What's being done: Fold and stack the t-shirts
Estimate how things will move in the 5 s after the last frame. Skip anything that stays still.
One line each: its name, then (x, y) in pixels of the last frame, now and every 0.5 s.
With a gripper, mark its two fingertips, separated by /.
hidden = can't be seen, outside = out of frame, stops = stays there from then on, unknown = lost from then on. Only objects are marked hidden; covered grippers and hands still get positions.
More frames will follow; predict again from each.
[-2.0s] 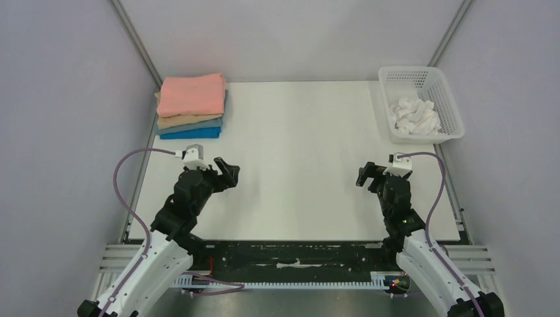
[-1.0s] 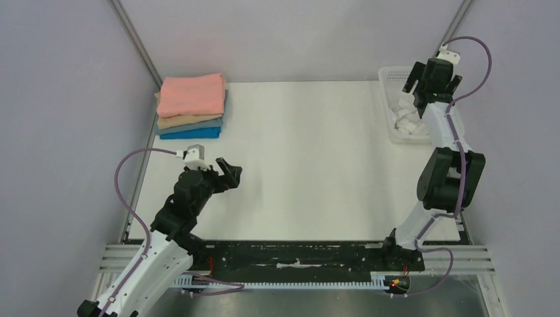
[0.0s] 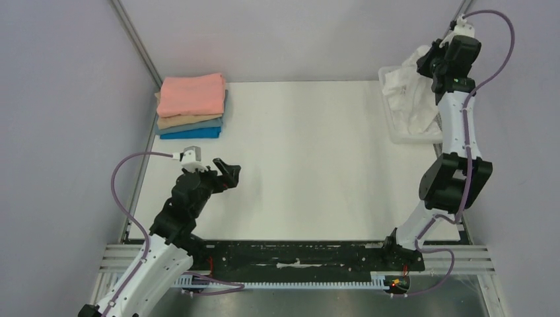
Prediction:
white t-shirt: (414, 91) (329, 92) (299, 140) (310, 153) (315, 158) (315, 158) (315, 158) (315, 158) (313, 157) (308, 142) (312, 154)
robot's left gripper: (217, 171)/(238, 166) (218, 174)/(237, 167) (219, 183)/(238, 174) (243, 192)/(261, 184) (257, 179)/(274, 173) (247, 171)/(266, 166) (261, 176)/(272, 174) (269, 174)/(269, 174) (267, 162)/(267, 162) (223, 122)/(223, 122) (150, 132)/(150, 132)
robot's right gripper: (419, 61)/(420, 61) (329, 54)/(330, 53) (330, 132)/(345, 129) (356, 147)/(381, 148) (352, 167)/(376, 167) (352, 168)/(376, 168) (353, 168)/(377, 167) (349, 171)/(372, 170) (346, 176)/(346, 176) (404, 119)/(404, 119) (483, 100)/(483, 100)

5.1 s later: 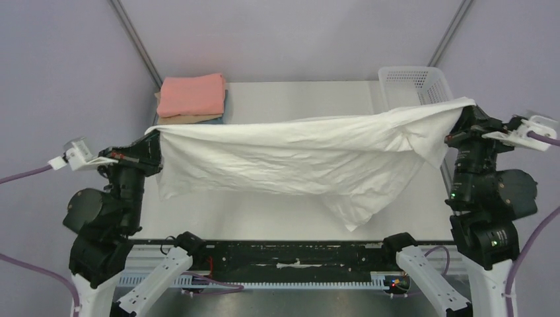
white t-shirt: (313, 159) (307, 174) (307, 169) (308, 167) (308, 167) (308, 167) (308, 167) (308, 165) (304, 149) (308, 122) (326, 128)
robot's left gripper: (158, 128)/(158, 128) (202, 158)/(220, 149) (202, 166)/(219, 154) (207, 203)/(217, 194) (218, 186)/(218, 186) (216, 186)/(216, 186) (216, 186)/(216, 186) (216, 187)/(216, 187) (216, 158)/(216, 158) (185, 107)/(185, 107) (127, 103)/(127, 103)
robot's right gripper: (469, 98)/(469, 98) (363, 118)/(378, 117) (362, 119)/(390, 121) (363, 152)/(388, 157) (363, 156)/(388, 161) (350, 192)/(375, 192) (357, 225)/(377, 226) (360, 222)/(363, 222) (366, 163)/(367, 163) (416, 71)/(417, 71) (534, 42)/(535, 42)

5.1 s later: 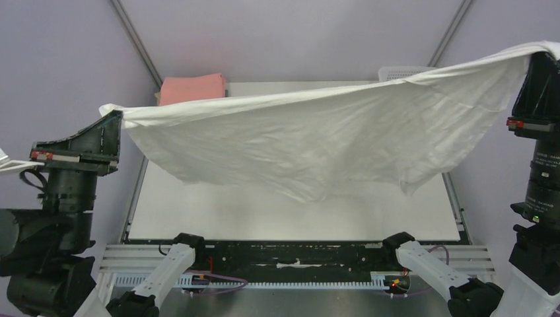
white t-shirt: (329, 129) (311, 173) (297, 205) (292, 197) (292, 186) stops
robot's left gripper: (118, 106)/(118, 106) (175, 97)/(175, 97) (219, 147)/(219, 147) (220, 134)/(220, 134) (218, 131)/(218, 131) (207, 136)/(218, 122) (216, 137)/(229, 123) (251, 167)/(267, 158) stops
robot's right gripper: (547, 42)/(548, 42) (455, 27)/(456, 27) (358, 121)/(359, 121) (345, 109)/(346, 109) (341, 96)/(342, 96) (325, 90)/(344, 90) (322, 108)/(342, 109) (317, 116)/(336, 119) (311, 98)/(329, 101) (302, 89)/(319, 93) (310, 104)/(330, 104)

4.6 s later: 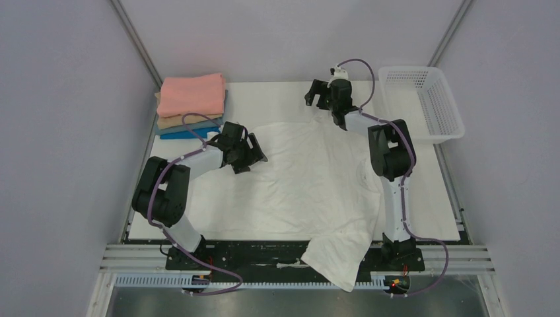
white t-shirt: (292, 185) (292, 185) (292, 185) (292, 184) (292, 183) (293, 182) (295, 180) (305, 162) stops
robot's left gripper: (250, 169)/(266, 160) (250, 168)/(266, 160) (250, 168)/(266, 160) (250, 168)/(266, 160) (250, 168)/(266, 160) (243, 170)/(260, 162) (245, 175)/(261, 167) (255, 155)/(271, 146) (243, 162)/(260, 153) (205, 205)/(219, 192) (212, 200)/(217, 194)
robot's right gripper: (307, 96)/(326, 98) (310, 109)/(329, 109) (307, 117)/(327, 117) (292, 99)/(309, 100) (278, 100)/(295, 99) (314, 131)/(336, 129) (332, 147)/(355, 147) (339, 130)/(361, 131) (345, 136)/(369, 137) (348, 152)/(370, 155) (348, 152)/(371, 154)

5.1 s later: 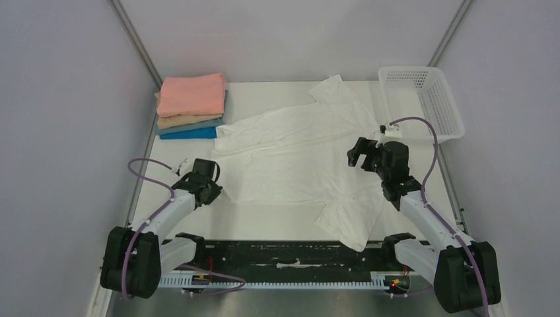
white t-shirt: (305, 159) (305, 159) (305, 159) (305, 160) (305, 162) (304, 166) (302, 162) (303, 154) (303, 150) stops
robot's left gripper: (215, 195)/(216, 194) (216, 195)/(216, 195) (218, 196)/(218, 196) (217, 197)/(217, 197) (215, 203)/(215, 203) (217, 208)/(217, 208) (220, 201)/(220, 201) (216, 175)/(216, 175) (214, 168)/(214, 168) (213, 165)/(213, 165) (202, 160)/(213, 144)
robot's right gripper: (349, 152)/(372, 154) (332, 174)/(357, 169) (340, 238)/(356, 228) (346, 239)/(352, 235) (352, 239)/(352, 239) (355, 248)/(356, 247) (351, 214)/(352, 213) (355, 176)/(356, 176) (353, 153)/(353, 153) (350, 142)/(351, 141) (336, 122)/(354, 112)

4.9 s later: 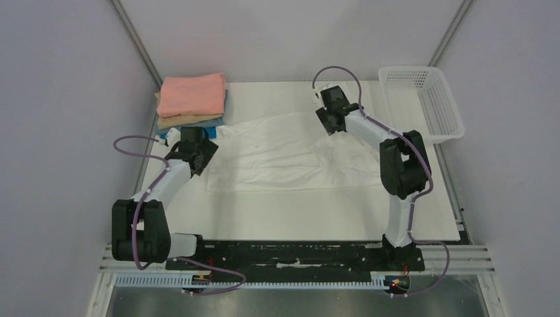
white t-shirt: (303, 148) (303, 148) (302, 154) (304, 176) stops
robot's left gripper: (203, 165)/(213, 149) (227, 161)/(239, 147) (239, 170)/(251, 157) (233, 206)/(246, 192) (224, 197)/(238, 182) (225, 173)/(236, 162) (229, 165)/(238, 157) (229, 160)/(238, 153) (236, 159)/(240, 156) (241, 153)/(241, 153) (233, 148)/(233, 148)
robot's right gripper: (336, 128)/(351, 119) (332, 150)/(355, 143) (322, 175)/(343, 172) (332, 200)/(353, 198) (338, 195)/(361, 193) (338, 182)/(361, 179) (338, 181)/(361, 177) (339, 181)/(362, 177) (341, 180)/(365, 176) (343, 179)/(367, 176) (347, 144)/(374, 146)

